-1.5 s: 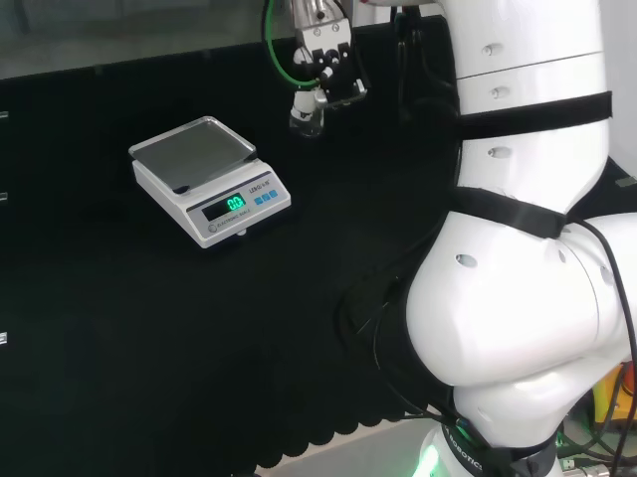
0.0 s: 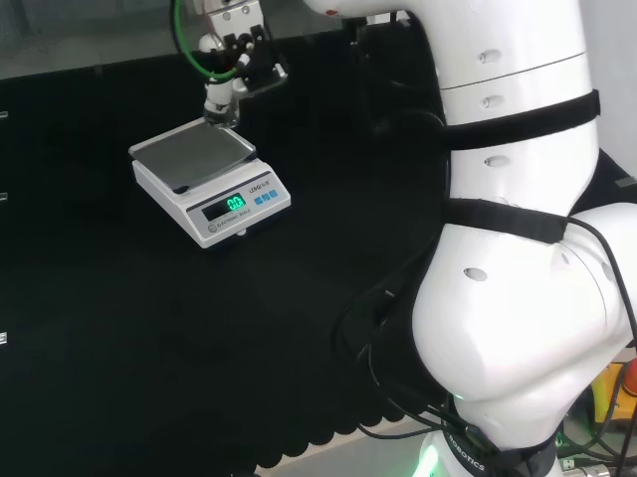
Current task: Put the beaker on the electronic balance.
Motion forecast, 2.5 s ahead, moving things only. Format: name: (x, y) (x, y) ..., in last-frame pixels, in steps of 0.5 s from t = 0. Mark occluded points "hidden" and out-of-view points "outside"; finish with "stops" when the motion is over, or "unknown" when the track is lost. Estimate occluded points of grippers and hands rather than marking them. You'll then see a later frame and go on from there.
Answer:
clear glass beaker: (223, 105) (197, 119) (171, 132) (163, 144) stops
robot's hand: (212, 109) (184, 126) (160, 136) (155, 158) (140, 147) (137, 126)

